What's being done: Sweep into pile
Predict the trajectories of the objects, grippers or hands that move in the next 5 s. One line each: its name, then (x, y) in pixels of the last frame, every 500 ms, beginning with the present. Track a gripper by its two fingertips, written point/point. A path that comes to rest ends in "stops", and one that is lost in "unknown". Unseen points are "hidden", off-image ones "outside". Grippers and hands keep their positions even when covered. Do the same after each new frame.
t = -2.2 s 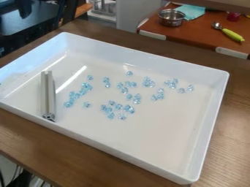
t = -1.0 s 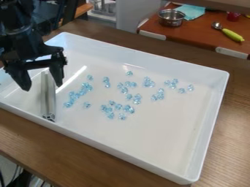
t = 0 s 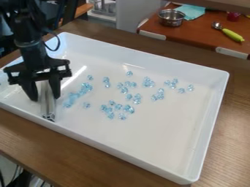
silver metal bar: (48, 96) (61, 95) (84, 93) (110, 93) (135, 93) (161, 94) (188, 96) (151, 64) (117, 69) (125, 89) (139, 104)
blue crystal beads: (125, 93) (125, 93) (129, 92) (142, 92) (154, 91) (170, 92) (187, 93) stops
black robot gripper: (36, 101)/(57, 99) (54, 99)/(72, 97) (77, 96)/(93, 95) (101, 95)/(118, 94) (126, 94)/(143, 92) (152, 95)/(169, 92) (177, 96)/(195, 93) (141, 68)/(159, 64) (107, 73)/(125, 69) (115, 90)/(133, 85) (129, 104)/(146, 100)

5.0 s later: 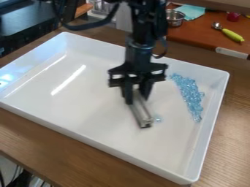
silver metal bar: (139, 104) (163, 102) (177, 104) (164, 100) (136, 89) (108, 79) (96, 73) (110, 75) (126, 78) (153, 87) (171, 93)
blue crystal beads: (187, 93) (188, 93) (189, 93) (189, 94) (189, 94) (189, 94) (189, 94) (189, 94) (189, 94) (190, 94) (193, 96)
black robot gripper: (129, 104)/(146, 100) (154, 103)/(170, 98) (167, 105)/(184, 101) (154, 100)/(170, 98) (127, 90)/(143, 90) (101, 80)/(116, 82) (89, 74)/(104, 77) (102, 75)/(117, 79) (118, 77)/(133, 81) (145, 85)/(160, 89) (163, 91)/(179, 95)

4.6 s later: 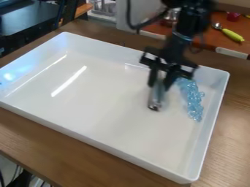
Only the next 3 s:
silver metal bar: (158, 89) (174, 94) (155, 66) (93, 41) (69, 51) (59, 68) (49, 84)
black robot gripper: (150, 87)/(166, 91) (166, 92)/(183, 96) (145, 66)/(163, 69) (85, 38)/(103, 44) (60, 46)/(78, 53) (49, 63)/(67, 70) (39, 80)/(55, 86)

